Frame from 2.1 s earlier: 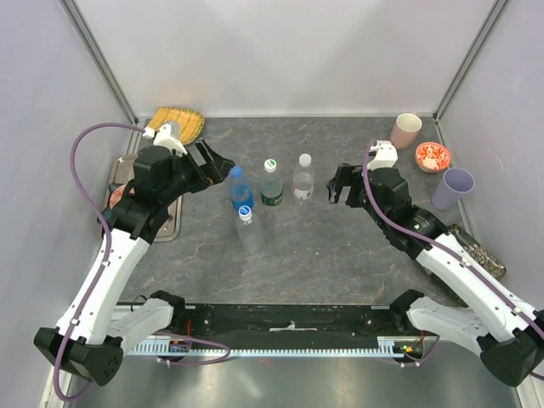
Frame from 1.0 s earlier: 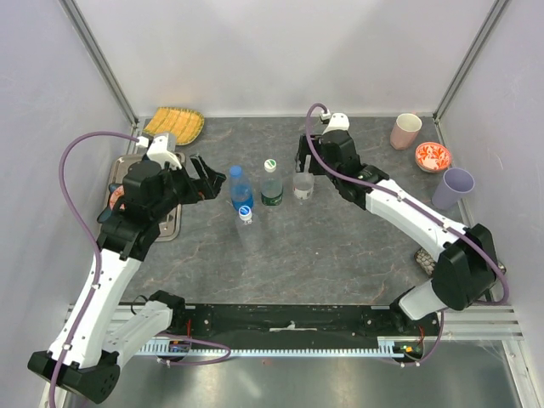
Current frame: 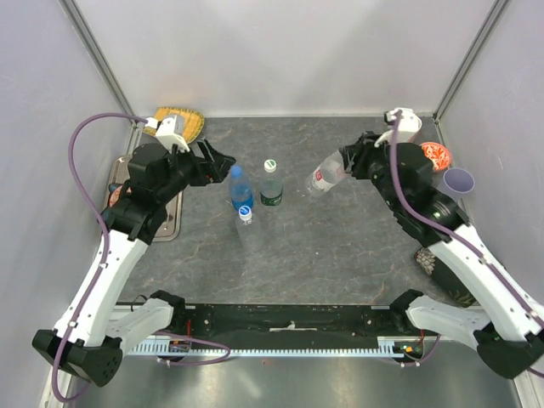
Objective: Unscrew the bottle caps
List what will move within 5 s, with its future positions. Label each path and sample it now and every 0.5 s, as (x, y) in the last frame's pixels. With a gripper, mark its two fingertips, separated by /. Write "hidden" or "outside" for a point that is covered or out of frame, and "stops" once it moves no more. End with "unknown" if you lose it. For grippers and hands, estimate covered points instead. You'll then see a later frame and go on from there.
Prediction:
clear bottle with red and white label: (328, 173) (289, 195) (270, 194) (262, 195) (258, 193) (261, 174) (263, 171) (262, 173) (263, 183) (268, 202) (277, 237)
plain white bottle cap: hidden (321, 164) (308, 160) (299, 158) (293, 154) (288, 132) (287, 128) (286, 130) (290, 142) (298, 167) (307, 206)
robot's left gripper: (210, 161)/(233, 159) (261, 135)/(273, 153) (279, 161)/(281, 187) (283, 175)/(285, 200) (282, 185)/(282, 203) (272, 157)/(284, 173) (269, 152)/(287, 168) (268, 151)/(286, 167) (270, 156)/(287, 172) (288, 189)/(294, 212) (300, 228)/(294, 252)
robot's right gripper: (342, 148)/(354, 148) (309, 167)/(316, 162) (293, 162)/(297, 155) (289, 162)/(291, 154) (283, 165)/(288, 152) (308, 118)/(325, 113) (289, 118)/(308, 118) (283, 124)/(295, 124) (286, 130)/(291, 129) (295, 169)/(297, 162) (304, 210)/(302, 199)

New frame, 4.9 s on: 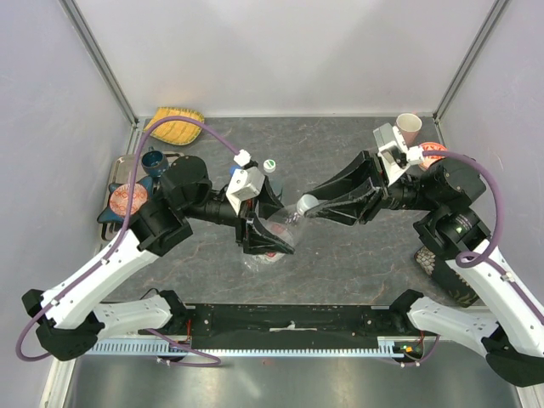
clear bottle with red and white label: (277, 235) (276, 242) (277, 225) (277, 203) (275, 185) (275, 179) (275, 179) (275, 180) (276, 183) (278, 207) (277, 225)
plain white bottle cap: (307, 204) (307, 211) (306, 193) (303, 165) (301, 145) (300, 137) (300, 137) hidden hidden (313, 191) (313, 194)
robot's left gripper: (300, 226)/(295, 250) (300, 236)/(293, 258) (298, 217)/(297, 240) (291, 182)/(302, 202) (284, 164)/(301, 180) (281, 160)/(300, 175) (283, 161)/(302, 176) (285, 160)/(303, 175) (285, 162)/(303, 177) (300, 191)/(305, 215) (305, 231)/(288, 249)
robot's right gripper: (304, 207)/(302, 196) (304, 216)/(302, 205) (294, 203)/(297, 170) (300, 141)/(319, 126) (294, 123)/(318, 122) (296, 125)/(312, 125) (293, 127)/(310, 127) (293, 132)/(307, 131) (296, 134)/(304, 133) (297, 170)/(300, 160) (306, 213)/(299, 199)

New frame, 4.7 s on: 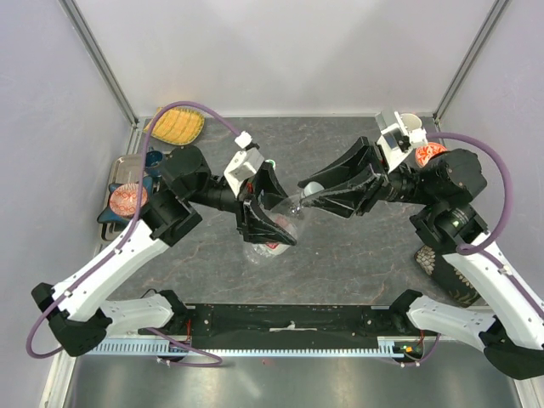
clear bottle with red and white label: (280, 225) (275, 225) (276, 218) (256, 208) (240, 207) (241, 208) (242, 208) (247, 205) (264, 200) (279, 203) (283, 204)
plain white bottle cap: (313, 191) (313, 197) (328, 176) hidden hidden hidden hidden (332, 206) stops
robot's left gripper: (304, 217)/(296, 239) (302, 234)/(284, 251) (301, 211)/(289, 230) (279, 191)/(281, 212) (257, 190)/(264, 209) (254, 189)/(262, 207) (254, 189)/(263, 207) (256, 189)/(265, 206) (279, 182)/(287, 198) (300, 192)/(305, 210) (302, 191)/(307, 208)
robot's right gripper: (301, 197)/(299, 183) (308, 221)/(301, 206) (308, 184)/(307, 170) (347, 156)/(358, 156) (331, 206)/(340, 207) (334, 210)/(342, 211) (331, 206)/(340, 208) (328, 204)/(349, 207) (344, 132)/(366, 128) (306, 158)/(323, 147) (302, 168)/(316, 157)

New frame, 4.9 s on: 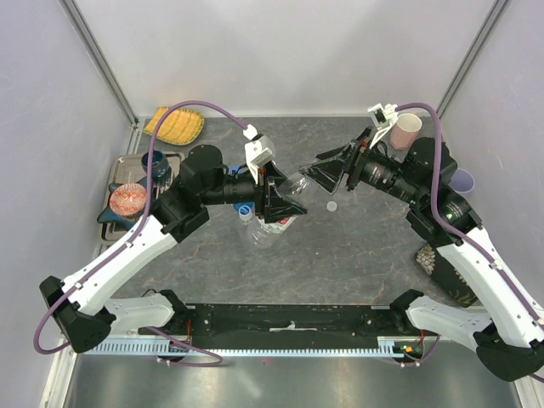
clear bottle with red and white label: (282, 207) (290, 188) (304, 153) hidden hidden hidden (353, 133) stops
robot's left gripper: (302, 191)/(307, 209) (297, 182)/(307, 209) (254, 161)/(277, 186) (226, 177)/(251, 202) (226, 193)/(249, 216) (230, 193)/(253, 215) (231, 193)/(254, 215) (231, 195)/(254, 217) (231, 195)/(254, 217) (229, 193)/(253, 212) (202, 194)/(230, 203)
robot's right gripper: (302, 168)/(317, 157) (305, 167)/(310, 163) (326, 126)/(334, 125) (364, 99)/(373, 102) (372, 99)/(380, 102) (365, 108)/(373, 110) (362, 109)/(371, 112) (354, 108)/(373, 114) (351, 109)/(373, 115) (342, 89)/(369, 97) (259, 159)/(286, 151)

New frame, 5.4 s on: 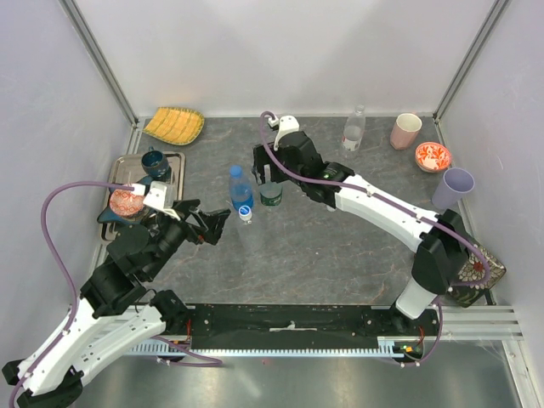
clear bottle with green label: (271, 184) (279, 186) (285, 186) (285, 182) (271, 202) (258, 204) (257, 202) (263, 197) (273, 188) (266, 182) (266, 184)
robot's left gripper: (201, 200)/(229, 208) (203, 201)/(231, 209) (208, 193)/(237, 202) (251, 147)/(271, 168) (278, 175)/(277, 204) (281, 183)/(279, 210) (282, 192)/(281, 211) (284, 183)/(289, 201) (286, 172)/(301, 190) (277, 165)/(294, 182) (277, 167)/(294, 184)
robot's right gripper: (256, 169)/(281, 162) (263, 169)/(280, 165) (294, 161)/(305, 159) (295, 164)/(305, 159) (285, 176)/(292, 169) (276, 173)/(281, 167) (275, 172)/(281, 165) (279, 152)/(297, 140) (288, 132)/(309, 130) (288, 136)/(307, 135) (288, 141)/(297, 140)

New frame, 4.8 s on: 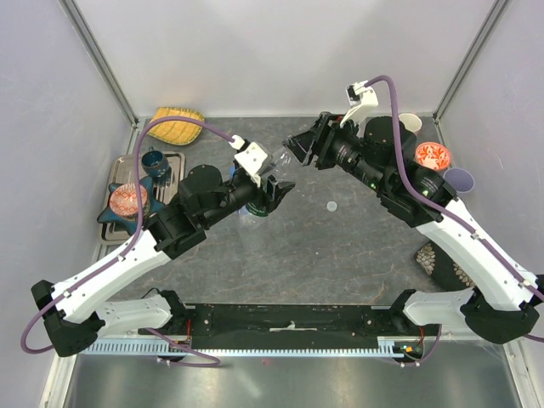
clear bottle with green label: (266, 183) (266, 186) (269, 214) (269, 226) (268, 234) (274, 227) (273, 198) (268, 182) stops
robot's left gripper: (277, 165)/(294, 182) (278, 170)/(294, 188) (293, 204)/(291, 227) (294, 235)/(278, 255) (293, 238)/(278, 257) (297, 223)/(288, 244) (294, 186)/(300, 207) (277, 164)/(294, 181) stops
robot's right gripper: (286, 140)/(302, 139) (288, 145)/(296, 144) (295, 183)/(298, 173) (295, 221)/(292, 206) (294, 222)/(291, 207) (289, 226)/(288, 190) (297, 154)/(318, 134) (285, 125)/(312, 122) (281, 130)/(301, 128) (279, 135)/(296, 133) (284, 138)/(291, 137)

